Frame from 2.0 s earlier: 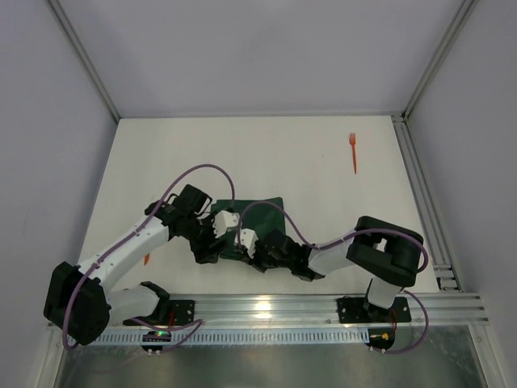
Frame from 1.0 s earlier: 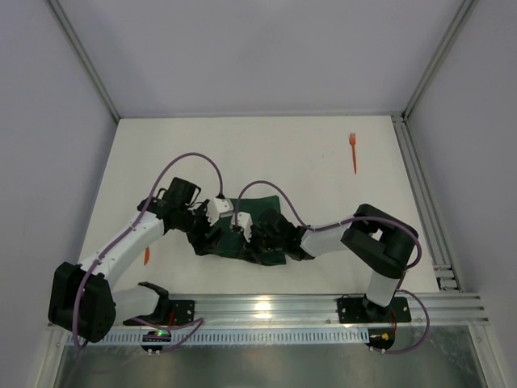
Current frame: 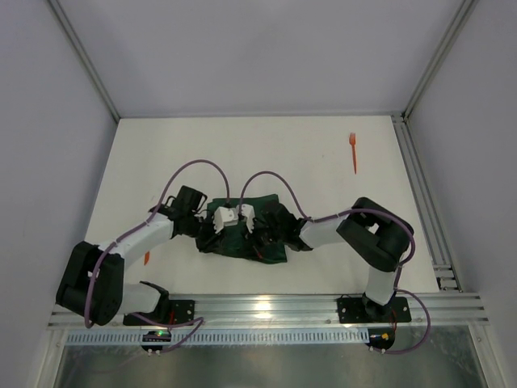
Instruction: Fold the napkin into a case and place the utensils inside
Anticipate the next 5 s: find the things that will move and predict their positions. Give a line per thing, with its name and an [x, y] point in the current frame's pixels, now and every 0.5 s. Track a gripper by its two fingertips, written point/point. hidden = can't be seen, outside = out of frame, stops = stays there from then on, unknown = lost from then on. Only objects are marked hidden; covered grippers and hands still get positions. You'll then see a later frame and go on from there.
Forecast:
robot's left gripper: [222, 245]/[223, 250] [224, 249]/[224, 249] [221, 253]/[221, 253] [220, 239]/[220, 239] [211, 225]/[211, 225] [212, 226]/[212, 226] [218, 229]/[218, 229] [216, 237]/[216, 237] stops
robot's right gripper: [239, 255]/[239, 255] [241, 258]/[245, 250] [245, 231]/[245, 230] [245, 231]/[245, 231] [245, 235]/[245, 235] [248, 235]/[248, 235] [256, 231]/[260, 229] [262, 247]/[270, 237] [254, 279]/[265, 257] [253, 270]/[259, 261] [257, 267]/[257, 267]

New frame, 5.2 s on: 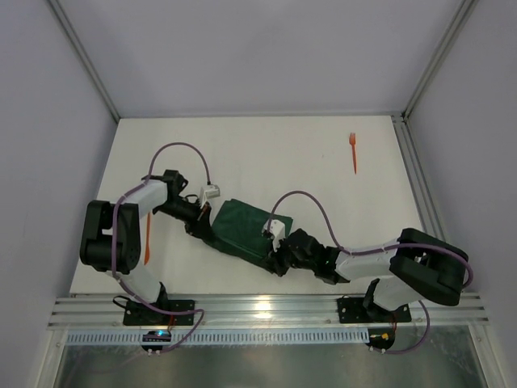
robot's left gripper: [215, 239]/[215, 240] [217, 236]/[219, 243] [221, 239]/[221, 239] [221, 238]/[221, 238] [223, 233]/[223, 233] [222, 230]/[222, 230] [222, 230]/[222, 230] [221, 230]/[222, 230] [220, 229]/[220, 229] [206, 217]/[211, 221] [202, 217]/[207, 220]
robot's right gripper: [260, 264]/[260, 264] [261, 267]/[261, 267] [257, 268]/[262, 262] [253, 222]/[254, 221] [250, 227]/[250, 227] [249, 228]/[249, 228] [250, 229]/[250, 228] [250, 221]/[251, 220] [257, 251]/[257, 251] stops

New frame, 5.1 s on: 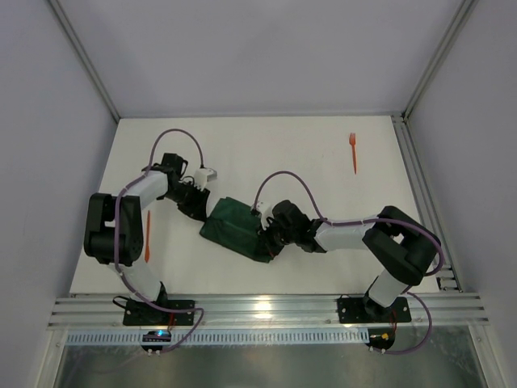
robot's left gripper: [202, 217]/[206, 220] [218, 219]/[220, 222] [218, 223]/[220, 225] [219, 224]/[221, 225] [219, 225]/[220, 226] [217, 226]/[220, 229] [238, 225]/[241, 235] [253, 232]/[254, 243] [253, 235]/[253, 238] [263, 233]/[263, 233] [259, 235]/[259, 235]
robot's right gripper: [256, 252]/[256, 252] [256, 252]/[256, 252] [264, 254]/[264, 254] [274, 254]/[278, 252] [276, 246]/[284, 243] [275, 245]/[275, 245] [271, 246]/[271, 246] [269, 247]/[269, 247] [270, 249]/[271, 249] [277, 243]/[282, 242] [280, 227]/[283, 226]

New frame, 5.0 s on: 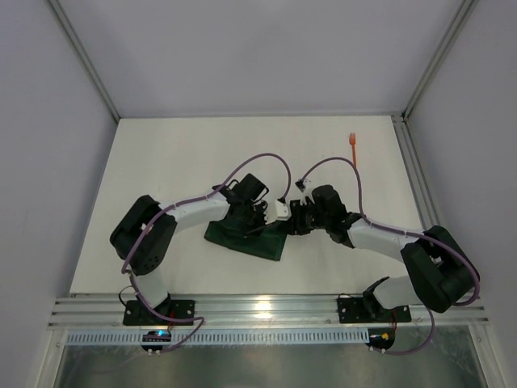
robot's left gripper: [260, 235]/[260, 235] [259, 238]/[259, 238] [258, 242]/[258, 242] [257, 237]/[257, 237] [257, 237]/[257, 237] [256, 237]/[256, 238] [251, 224]/[253, 231] [230, 236]/[230, 236] [220, 234]/[220, 234] [219, 233]/[220, 234] [217, 238]/[218, 240]
robot's right gripper: [278, 228]/[282, 227] [280, 227]/[280, 227] [276, 222]/[276, 222] [274, 223]/[275, 223] [277, 225]/[277, 225] [270, 246]/[270, 246] [271, 249]/[271, 249] [271, 249]/[271, 249] [270, 249]/[270, 249] [270, 248]/[270, 248] [271, 244]/[271, 244]

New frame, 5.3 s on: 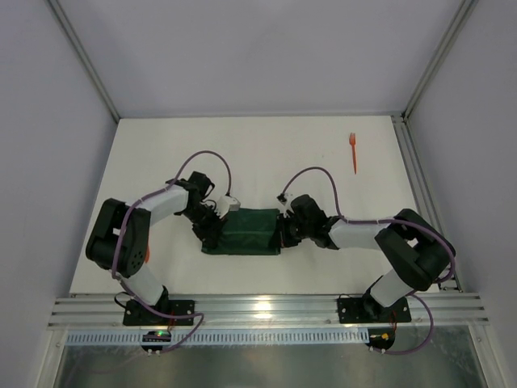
robot's left gripper: [215, 245]/[216, 247] [215, 245]/[216, 247] [213, 243]/[214, 246] [208, 224]/[211, 229] [213, 228]/[213, 230] [213, 229]/[214, 229] [210, 208]/[215, 214] [213, 205]/[219, 209] [216, 217]/[218, 218] [215, 220]/[215, 220] [213, 222]/[213, 222]
robot's right gripper: [269, 245]/[269, 245] [252, 247]/[252, 247] [254, 251]/[254, 251] stops

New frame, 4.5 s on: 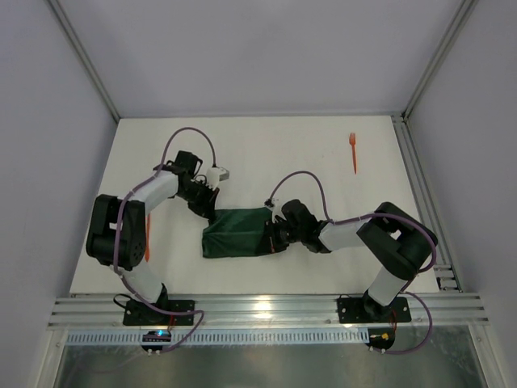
robot's left gripper: [215, 218]/[215, 218] [213, 222]/[213, 222] [215, 245]/[215, 245] [213, 250]/[213, 250] [203, 207]/[210, 213] [202, 211]/[213, 219] [206, 213]/[215, 222] [206, 213]/[215, 222] [197, 213]/[203, 216] [200, 218]/[203, 220] [203, 218]/[203, 218]
robot's right gripper: [257, 250]/[257, 250] [256, 250]/[256, 250] [254, 249]/[254, 249] [254, 248]/[254, 248] [254, 248]/[254, 248] [255, 246]/[255, 246] [255, 244]/[255, 244] [262, 213]/[265, 212] [266, 202]/[271, 200] [264, 208]/[267, 207] [268, 206]/[268, 206]

